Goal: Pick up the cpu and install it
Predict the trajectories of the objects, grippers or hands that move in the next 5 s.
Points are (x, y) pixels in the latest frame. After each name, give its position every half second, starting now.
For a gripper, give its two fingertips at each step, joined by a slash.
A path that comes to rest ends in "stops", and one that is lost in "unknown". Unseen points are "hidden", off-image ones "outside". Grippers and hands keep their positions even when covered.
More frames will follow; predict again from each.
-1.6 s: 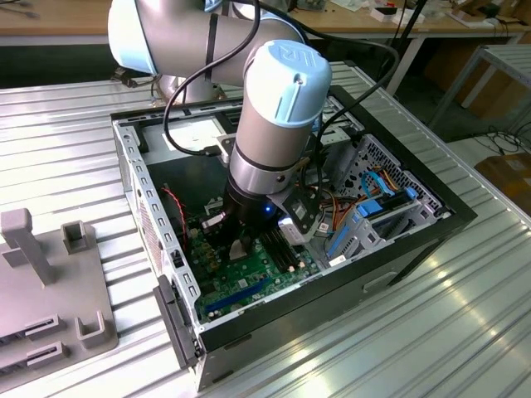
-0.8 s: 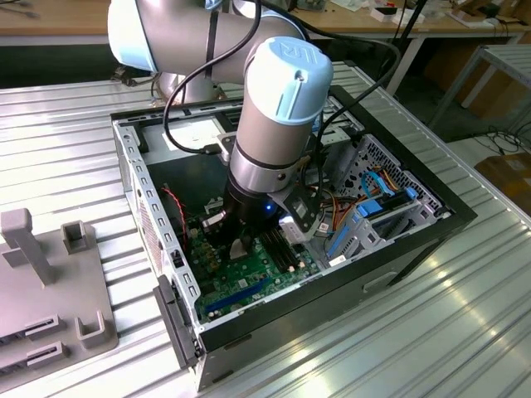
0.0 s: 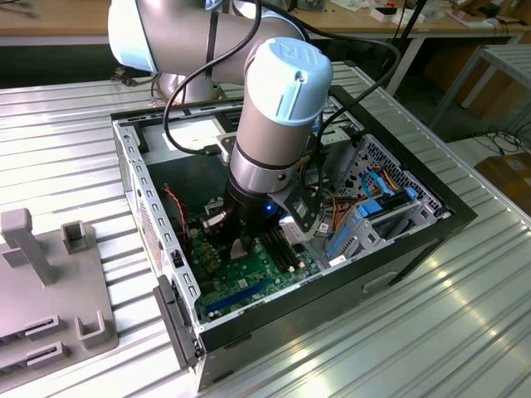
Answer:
gripper: (245, 246)/(226, 252) (245, 246)/(226, 253) (245, 246)/(226, 253) (247, 245)/(225, 253) (242, 244)/(230, 248) (237, 245)/(236, 246) (237, 245)/(236, 246) (237, 245)/(235, 246) (237, 245)/(235, 246) (240, 244)/(239, 244) (248, 241)/(247, 242)

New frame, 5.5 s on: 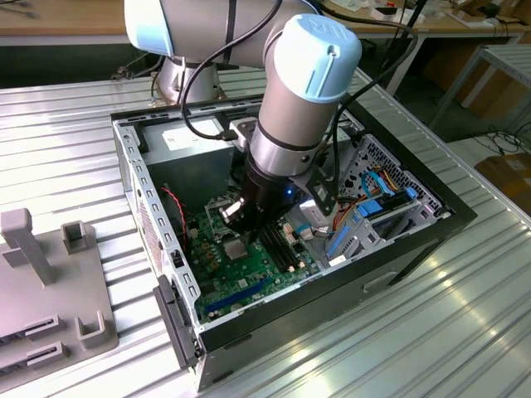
gripper: (250, 239)/(249, 239) (251, 236)/(249, 236) (254, 232)/(253, 233) (256, 230)/(255, 231) (257, 230)/(256, 231) (259, 229)/(258, 229) (260, 225)/(259, 226) (261, 220)/(260, 221) stops

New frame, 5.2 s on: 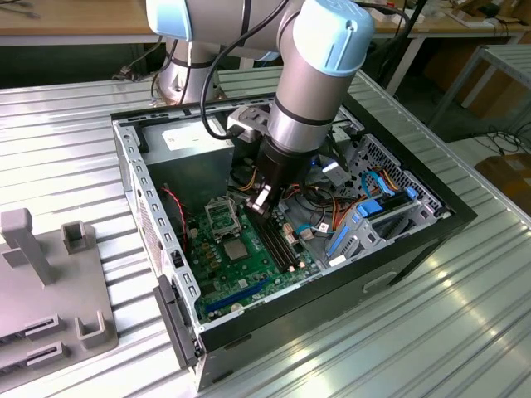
gripper: (263, 221)/(262, 221) (263, 221)/(262, 221) (263, 221)/(262, 221) (262, 219)/(262, 220) (260, 216)/(259, 217) (256, 210)/(255, 211) (255, 210)/(254, 211) (253, 207)/(253, 208) (250, 202)/(250, 203) stops

